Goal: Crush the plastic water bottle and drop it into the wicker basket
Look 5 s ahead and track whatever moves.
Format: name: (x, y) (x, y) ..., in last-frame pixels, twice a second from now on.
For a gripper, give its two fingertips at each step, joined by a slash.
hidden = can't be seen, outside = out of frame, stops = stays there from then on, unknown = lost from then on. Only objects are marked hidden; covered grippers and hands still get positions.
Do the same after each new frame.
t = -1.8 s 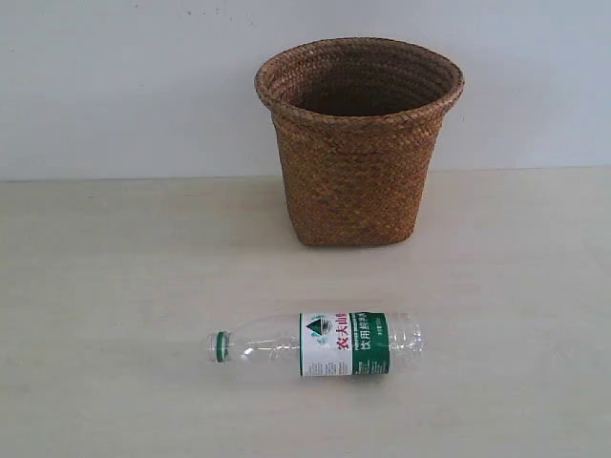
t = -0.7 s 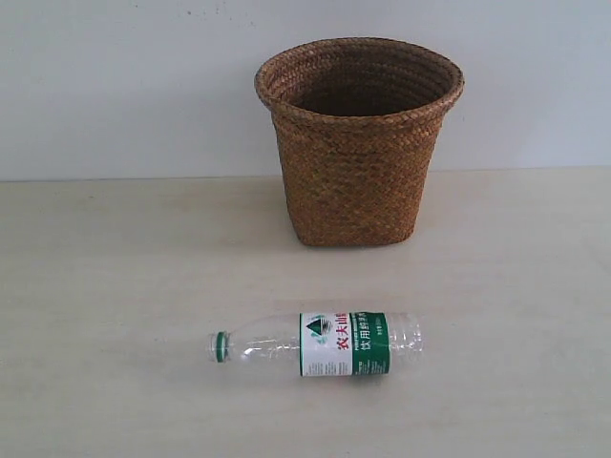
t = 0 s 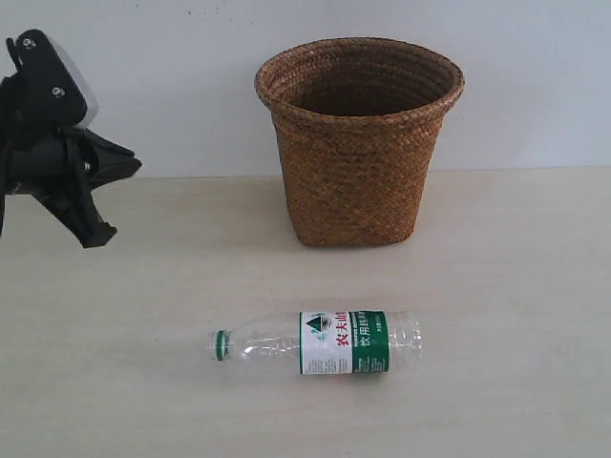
clear plastic water bottle: (319, 343) (317, 325) (319, 342) (318, 333) (318, 333) (319, 332) (320, 322) (317, 325) (313, 330) stops
robot's left gripper: (127, 158)/(130, 161) (82, 151)/(86, 153) (8, 216)/(12, 217) (172, 295)/(172, 328) (224, 312)/(221, 370) (228, 322)/(233, 374) (232, 318)/(242, 361) (234, 327)/(239, 352) (224, 343)/(225, 370) (228, 311)/(231, 338) (225, 325)/(225, 353)

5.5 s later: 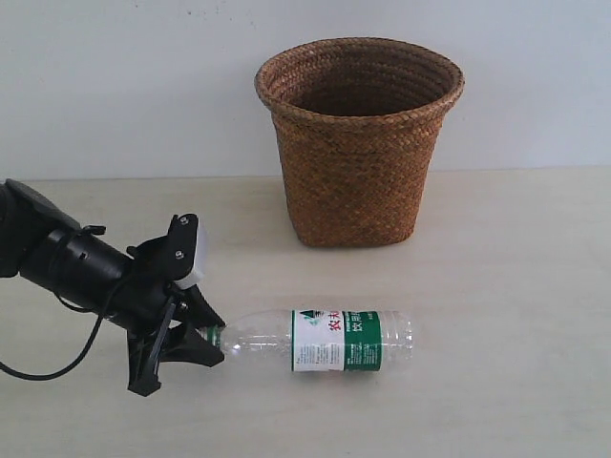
clear plastic water bottle: (309, 341) (310, 338) (310, 336) (312, 337) (315, 339) (315, 335) (312, 322) (309, 314) (309, 317) (309, 321) (307, 325)
robot's left gripper: (221, 330)/(219, 359) (220, 329)/(219, 359) (222, 327)/(221, 356) (222, 327)/(221, 356) (225, 340)/(222, 370) (225, 315)/(228, 343) (226, 312)/(230, 339) (224, 309)/(229, 335) (227, 313)/(231, 339) (225, 314)/(228, 340) (221, 316)/(225, 342)
robot's right gripper: outside (595, 180)/(595, 180) (376, 291)/(376, 291) (359, 317)/(359, 317) (362, 354)/(362, 354) (360, 273)/(360, 273) (365, 307)/(365, 307) (361, 317)/(361, 317) (352, 295)/(352, 295) (351, 309)/(351, 309) (346, 338)/(346, 338)

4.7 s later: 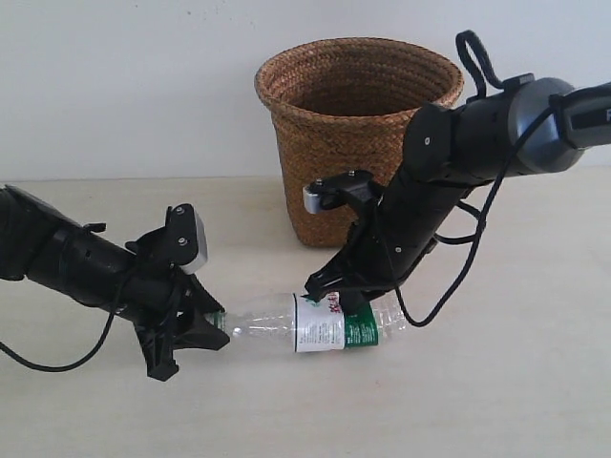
robot's left gripper: (223, 313)/(227, 340) (223, 315)/(227, 342) (223, 315)/(227, 341) (223, 323)/(227, 349) (225, 325)/(229, 351) stops
robot's right gripper: (349, 323)/(349, 323) (345, 344)/(345, 344) (342, 346)/(342, 346) (341, 349)/(341, 349) (341, 324)/(341, 324) (316, 309)/(316, 309) (311, 319)/(311, 319) (304, 348)/(304, 348) (302, 338)/(302, 338) (296, 304)/(296, 304) (411, 256)/(411, 256)

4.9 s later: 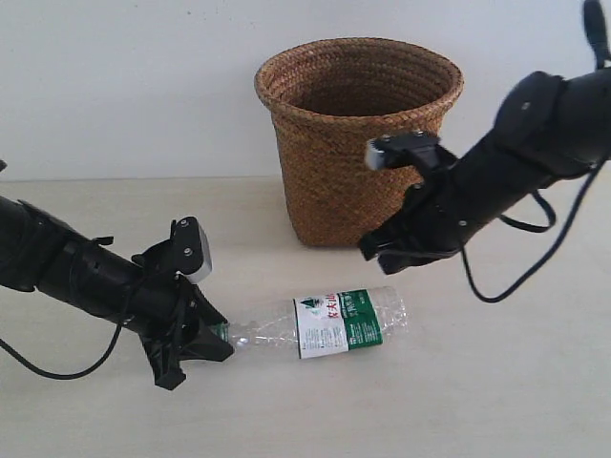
clear plastic water bottle: (311, 326) (311, 313) (312, 313) (317, 309) (333, 285) (352, 224) (300, 42) (305, 3) (324, 75) (360, 159) (357, 164)
robot's left gripper: (224, 328)/(228, 354) (225, 322)/(229, 347) (225, 322)/(229, 348) (229, 318)/(232, 344) (236, 296)/(240, 322) (247, 269)/(251, 294) (230, 71)/(247, 86) outside (239, 8)/(315, 25) outside outside
robot's right gripper: (379, 267)/(379, 267) (545, 239)/(545, 239) outside outside outside outside stops

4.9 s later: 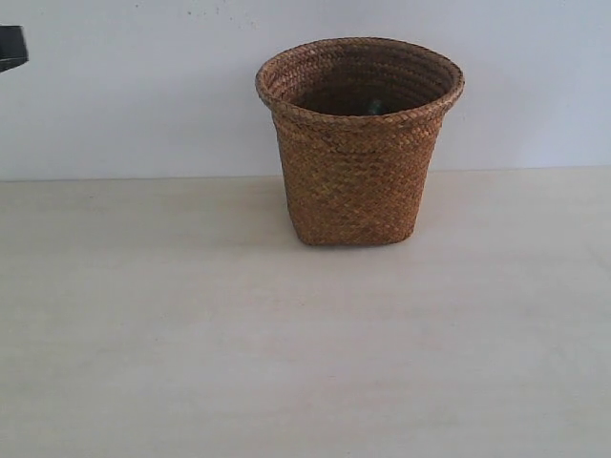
robot's left gripper: (16, 44)/(20, 43) outside outside outside outside outside outside outside outside stops

